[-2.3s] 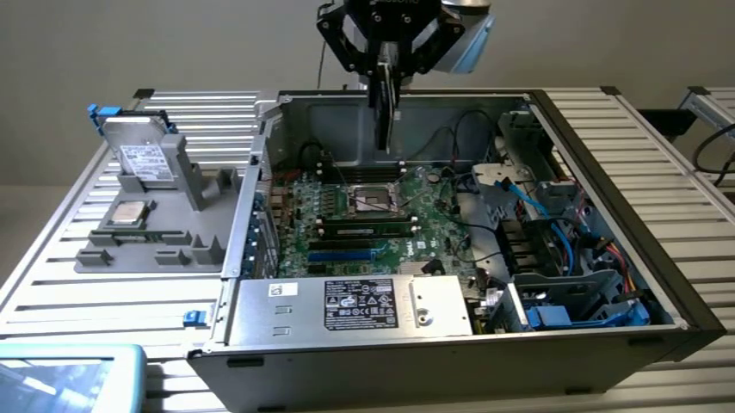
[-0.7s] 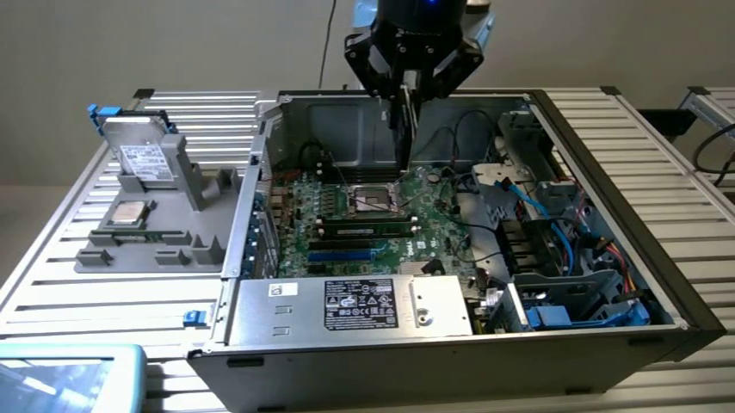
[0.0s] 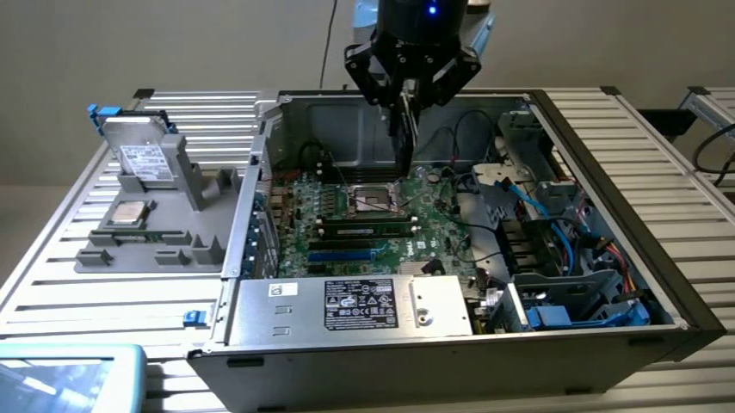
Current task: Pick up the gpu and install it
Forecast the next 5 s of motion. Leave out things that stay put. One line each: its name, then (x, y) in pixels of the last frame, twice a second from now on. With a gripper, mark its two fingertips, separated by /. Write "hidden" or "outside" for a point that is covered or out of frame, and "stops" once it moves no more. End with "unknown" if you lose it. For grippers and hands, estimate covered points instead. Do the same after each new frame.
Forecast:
graphics card with black cooler: (403, 131) (401, 132) (399, 133) (396, 132) (394, 132) (391, 132) (388, 131) (385, 131) stops
gripper: (407, 127)/(391, 126) (405, 128)/(389, 129) (403, 130)/(387, 131) (401, 130)/(386, 133) (399, 130)/(385, 133) (397, 130)/(383, 134) (396, 131)/(383, 135) (394, 131)/(382, 137) stops

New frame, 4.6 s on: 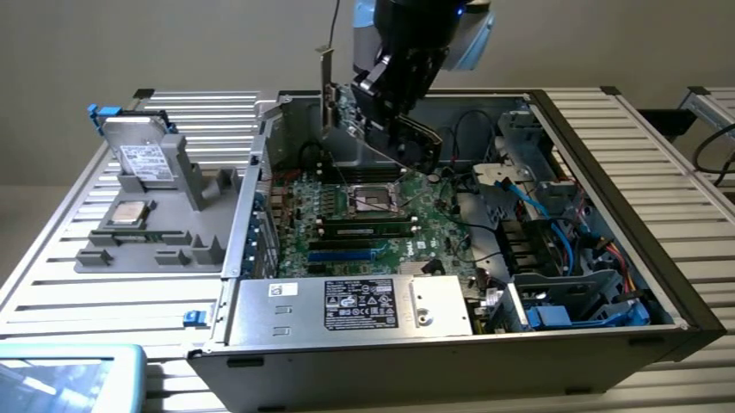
graphics card with black cooler: (380, 131) (379, 131) (377, 131) (376, 132) (375, 133) (373, 134) (373, 136) (372, 138) (372, 140) (373, 143) (374, 146)
gripper: (391, 132)/(381, 139) (389, 133)/(381, 141) (388, 134)/(381, 142) (387, 134)/(381, 143) (386, 135)/(382, 145) (386, 136)/(383, 146) (385, 137)/(383, 147) (385, 138)/(385, 149) stops

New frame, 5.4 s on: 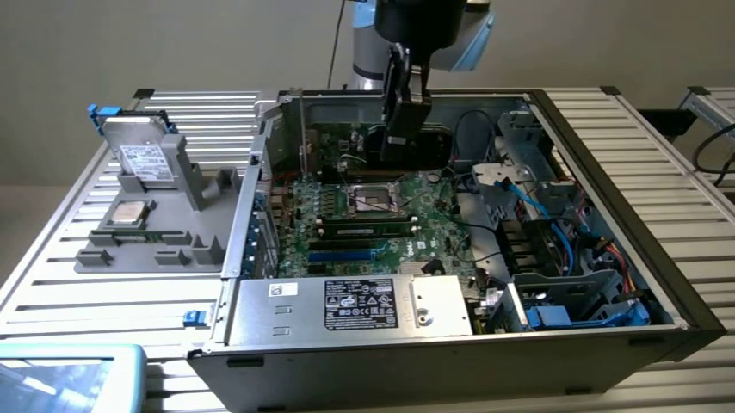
graphics card with black cooler: (374, 148) (376, 154) (377, 159) (378, 164) (379, 167) (379, 168) stops
gripper: (388, 146)/(390, 156) (388, 152)/(389, 161) (389, 156)/(391, 166) (389, 161)/(391, 170) (390, 164)/(392, 173) (390, 164)/(392, 174) (390, 164)/(392, 174) (390, 166)/(392, 175) (388, 170)/(390, 180) stops

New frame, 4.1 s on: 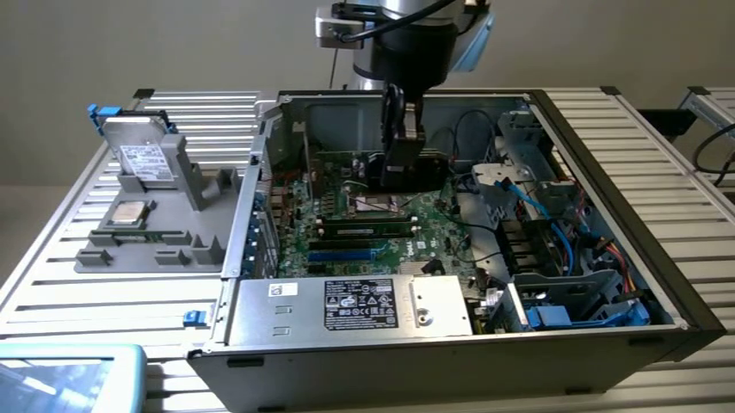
graphics card with black cooler: (377, 173) (376, 173) (375, 172) (373, 171) (374, 172) (374, 173) (374, 176) (373, 180) (372, 185) (371, 190) (370, 195)
gripper: (388, 170)/(390, 180) (386, 172)/(387, 182) (384, 168)/(386, 179) (384, 168)/(385, 178) (384, 170)/(385, 180) (384, 171)/(385, 181) (384, 172)/(385, 182) (383, 177)/(385, 187) (383, 182)/(384, 193) (383, 187)/(384, 198) (381, 192)/(382, 203)

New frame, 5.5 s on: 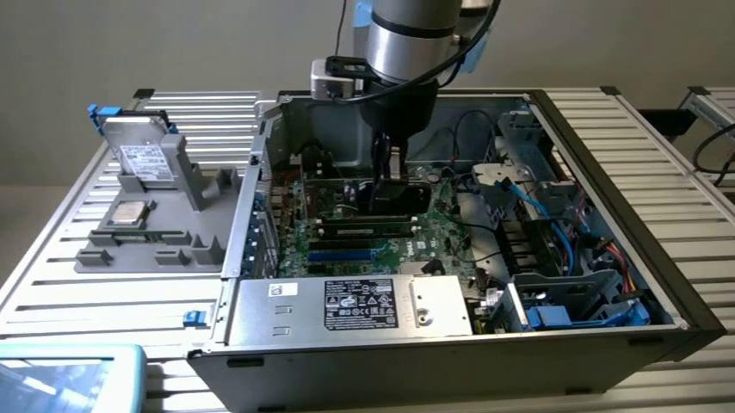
graphics card with black cooler: (365, 197) (364, 203) (359, 209) (354, 215) (350, 222) (347, 225) (345, 227) (343, 229) (339, 232) stops
gripper: (377, 195)/(378, 205) (374, 198)/(374, 208) (372, 204)/(373, 215) (366, 210)/(366, 221) (362, 217)/(363, 228) (360, 222)/(360, 233) (359, 222)/(360, 233) (355, 224)/(356, 235) (352, 227)/(352, 238) stops

